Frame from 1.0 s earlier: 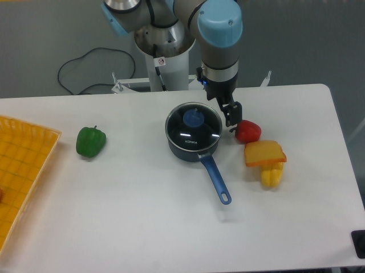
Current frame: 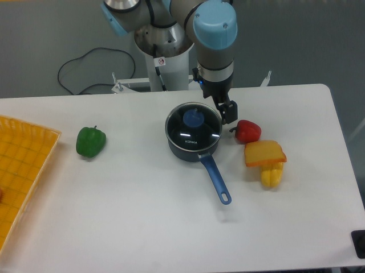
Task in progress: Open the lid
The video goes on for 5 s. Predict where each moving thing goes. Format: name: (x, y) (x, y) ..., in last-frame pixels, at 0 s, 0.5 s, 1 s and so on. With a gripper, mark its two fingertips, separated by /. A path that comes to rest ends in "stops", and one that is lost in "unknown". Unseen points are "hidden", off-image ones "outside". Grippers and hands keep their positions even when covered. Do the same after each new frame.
gripper: (225, 122)/(208, 98) (225, 114)/(203, 94) (221, 112)/(195, 96) (212, 119)/(184, 108) (213, 122)/(185, 112) (214, 124)/(186, 114) (211, 125)/(183, 115) (210, 125)/(183, 115) (208, 126)/(186, 118) stops

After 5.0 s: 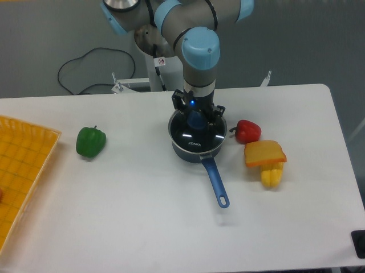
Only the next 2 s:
glass lid with blue knob: (197, 129) (193, 139) (189, 148) (186, 155) (184, 156)
gripper: (207, 125)/(188, 118) (203, 134)/(183, 126) (199, 145)/(178, 138) (195, 152)/(174, 144) (195, 152)/(174, 145)

